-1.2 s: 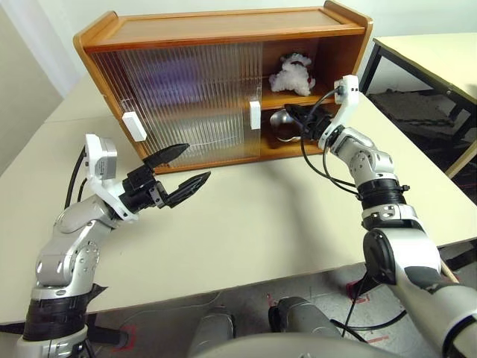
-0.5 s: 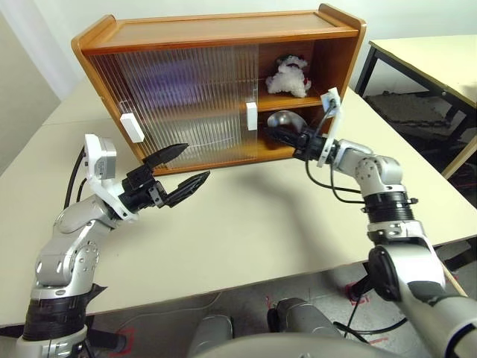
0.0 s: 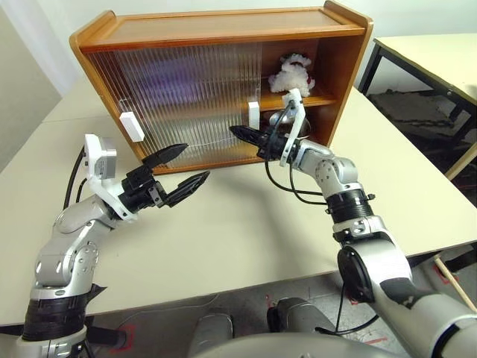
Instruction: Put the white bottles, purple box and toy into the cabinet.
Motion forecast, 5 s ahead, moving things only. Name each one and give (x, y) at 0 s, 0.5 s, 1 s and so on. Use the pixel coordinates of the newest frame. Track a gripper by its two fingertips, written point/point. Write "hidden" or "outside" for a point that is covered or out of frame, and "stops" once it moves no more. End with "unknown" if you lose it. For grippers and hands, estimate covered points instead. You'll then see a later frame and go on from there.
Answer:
ribbed glass sliding door with white handle: (203, 102) (203, 102) (206, 102) (206, 102) (206, 102) (206, 102) (206, 102) (206, 102) (210, 101) (213, 100) (227, 99)
right gripper: (229, 128)/(231, 127) (238, 113)/(240, 111) (249, 112)/(251, 110) (273, 106)/(275, 105) (272, 120)/(274, 117) (262, 129)/(264, 127) (236, 121)/(238, 119) (232, 114)/(234, 113) (241, 112)/(243, 110) (250, 109)/(252, 108) (264, 107)/(266, 106)

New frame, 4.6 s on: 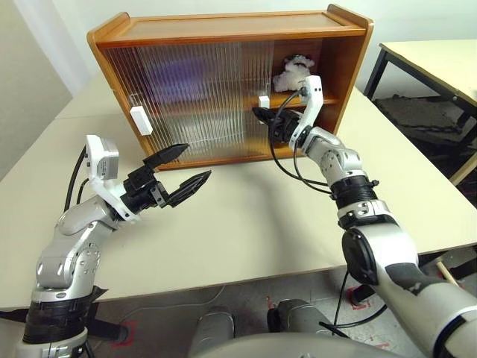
ribbed glass sliding door with white handle: (214, 100) (231, 99) (252, 97) (275, 96) (292, 95) stops
left gripper: (189, 145)/(212, 171) (189, 145)/(212, 171) (188, 145)/(211, 171) (188, 145)/(210, 171) (189, 144)/(210, 171) (189, 143)/(210, 170) (177, 147)/(200, 172) (107, 163)/(142, 176) (29, 187)/(74, 182) (27, 185)/(73, 180) (38, 184)/(83, 179)
right gripper: (252, 109)/(254, 107) (267, 107)/(269, 106) (284, 106)/(286, 105) (304, 105)/(306, 103) (320, 103)/(322, 102) (319, 106)/(321, 104) (302, 121)/(305, 118) (345, 142)/(354, 135) (376, 133)/(395, 128) (377, 132)/(399, 127) (376, 131)/(398, 125)

